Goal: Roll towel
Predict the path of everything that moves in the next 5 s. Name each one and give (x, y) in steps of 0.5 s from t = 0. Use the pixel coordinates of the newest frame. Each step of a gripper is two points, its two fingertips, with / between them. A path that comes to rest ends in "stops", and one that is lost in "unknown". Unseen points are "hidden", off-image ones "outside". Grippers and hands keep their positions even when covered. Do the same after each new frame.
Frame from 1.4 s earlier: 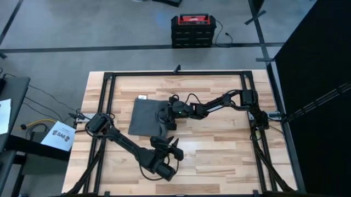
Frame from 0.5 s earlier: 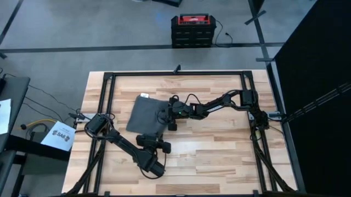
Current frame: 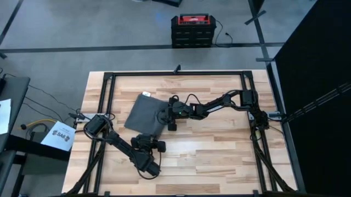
right gripper: (160, 113)/(160, 118) (158, 109)/(158, 115) (157, 105)/(157, 111) (156, 103)/(156, 109) (156, 103)/(156, 109) (156, 103)/(156, 109) (159, 102)/(158, 107) (162, 100)/(161, 105) (164, 99)/(162, 104) (162, 101)/(160, 105) (160, 102)/(160, 106)

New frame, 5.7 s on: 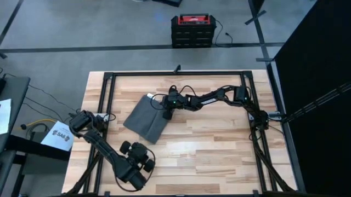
left gripper: (139, 146)/(145, 150) (139, 138)/(145, 144) (140, 133)/(148, 141) (144, 131)/(147, 136) (144, 133)/(146, 135) (147, 137)/(149, 139) (149, 141)/(152, 143) (151, 144)/(154, 147) (146, 139)/(150, 143) (148, 137)/(151, 142) (151, 138)/(153, 144)

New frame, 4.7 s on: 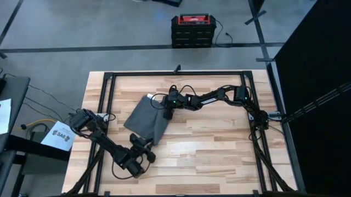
dark grey folded towel: (148, 119) (148, 119) (148, 119) (148, 119) (148, 119) (147, 121) (147, 122) (146, 123) (154, 126) (170, 132) (173, 134)
left gripper: (152, 138)/(154, 144) (151, 139)/(153, 144) (149, 140)/(152, 143) (150, 138)/(153, 142) (152, 136)/(155, 140) (150, 138)/(152, 141) (148, 139)/(150, 142) (145, 140)/(148, 143) (147, 142)/(150, 145) (152, 134)/(154, 138) (160, 141)/(162, 144)
right gripper: (160, 103)/(160, 107) (160, 103)/(160, 107) (160, 103)/(160, 107) (160, 103)/(160, 107) (160, 103)/(160, 107) (159, 106)/(159, 110) (158, 109)/(158, 113) (156, 113)/(157, 115) (167, 124)/(167, 127) (176, 132)/(177, 134) (188, 130)/(189, 133)

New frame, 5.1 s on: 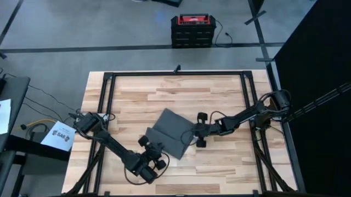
dark grey folded towel: (173, 134) (183, 140) stops
left gripper: (161, 143)/(164, 146) (165, 138)/(167, 142) (166, 149)/(168, 154) (166, 148)/(168, 152) (161, 147)/(163, 151) (160, 148)/(162, 151) (163, 148)/(165, 152) stops
right gripper: (191, 129)/(191, 132) (197, 151)/(197, 154) (189, 148)/(191, 150) (177, 149)/(178, 154) (175, 152)/(176, 157) stops

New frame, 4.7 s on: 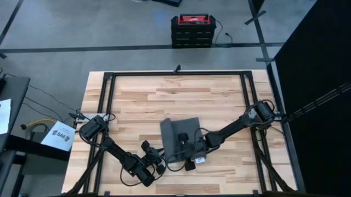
left gripper: (164, 148)/(166, 152) (165, 149)/(167, 153) (167, 150)/(168, 154) (167, 150)/(168, 154) (167, 150)/(169, 154) (168, 150)/(170, 155) (168, 150)/(171, 155) stops
right gripper: (173, 152)/(174, 156) (174, 152)/(175, 156) (173, 152)/(174, 156) (173, 152)/(175, 157) (174, 152)/(175, 156) (174, 154)/(175, 158) (175, 157)/(177, 161) (178, 153)/(179, 157) (178, 153)/(180, 157) (178, 156)/(179, 159) (177, 159)/(178, 162)

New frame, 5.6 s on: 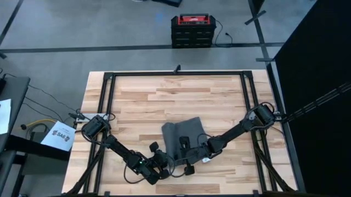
right gripper: (174, 157)/(175, 161) (180, 155)/(182, 159) (181, 155)/(182, 159) (179, 157)/(180, 161) (178, 158)/(179, 161) (179, 157)/(180, 161) (177, 160)/(178, 164) stops

